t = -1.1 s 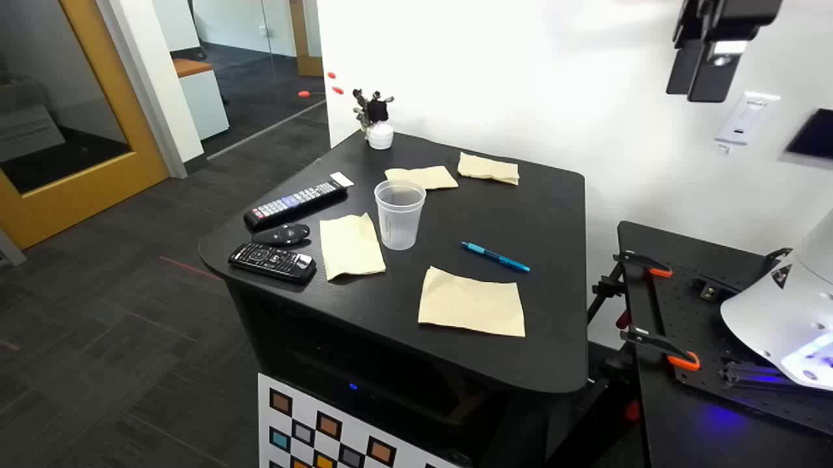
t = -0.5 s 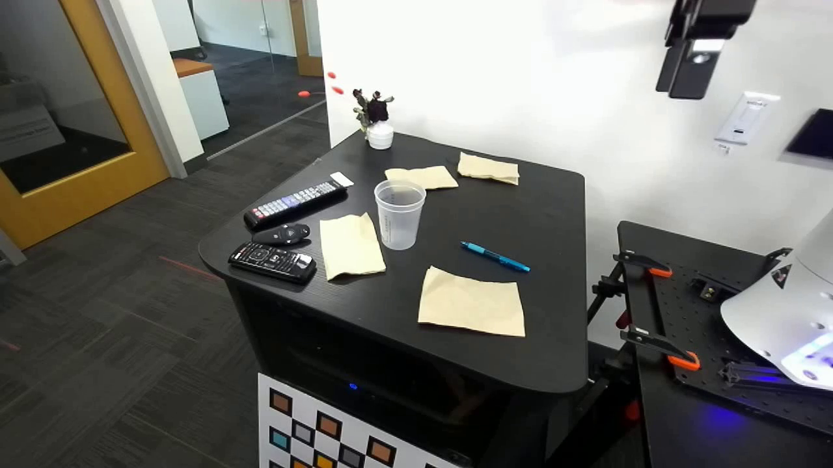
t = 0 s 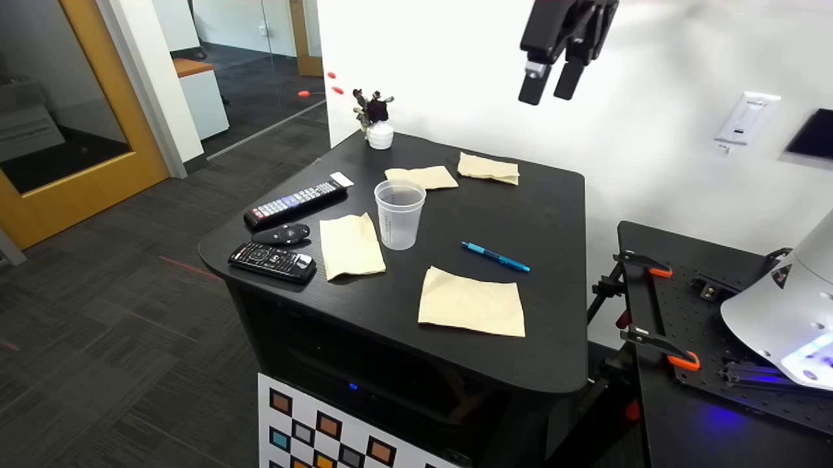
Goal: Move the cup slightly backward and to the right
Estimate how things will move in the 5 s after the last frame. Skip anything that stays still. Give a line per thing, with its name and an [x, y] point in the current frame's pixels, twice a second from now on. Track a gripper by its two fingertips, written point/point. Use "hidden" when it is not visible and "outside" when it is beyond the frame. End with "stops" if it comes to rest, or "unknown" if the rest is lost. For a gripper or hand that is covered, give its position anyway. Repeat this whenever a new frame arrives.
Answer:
translucent plastic cup: [400, 214] [400, 214] [400, 214] [400, 214] [400, 214] [400, 214] [399, 214] [403, 206] [428, 185] [485, 185] [509, 182]
gripper: [557, 97]/[527, 101] [502, 131]/[460, 138] [471, 150]/[428, 158] [449, 165]/[408, 174] [438, 182]/[397, 191] [436, 200]/[402, 208] [424, 209]/[414, 212] [416, 207]/[414, 208] [447, 179]/[445, 180] [512, 181]/[510, 181] [538, 185]/[536, 185]

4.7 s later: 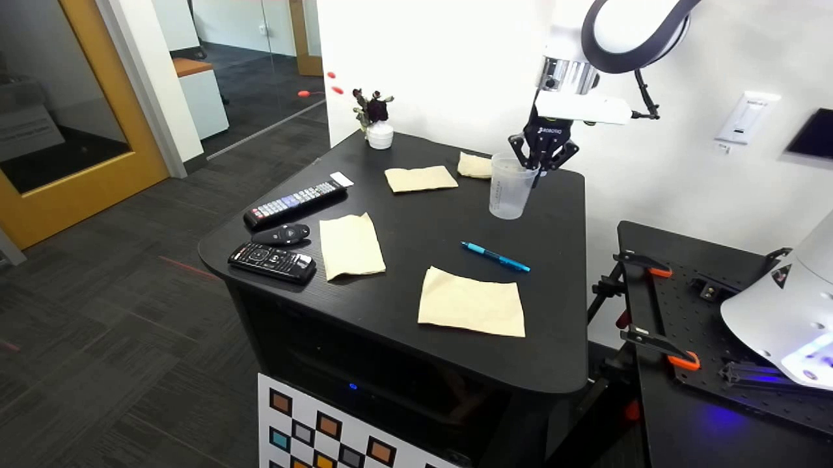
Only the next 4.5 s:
translucent plastic cup: [512, 185] [507, 180] [502, 176] [492, 174] [483, 175] [477, 176] [472, 177] [473, 178] stops
gripper: [530, 186]/[528, 185] [535, 182]/[533, 181] [526, 179]/[524, 179] [509, 176]/[507, 175] [502, 179]/[500, 178] [496, 180]/[494, 180] [491, 178]/[489, 178] [496, 179]/[482, 177] [516, 163]/[479, 159] [556, 127]/[509, 123]

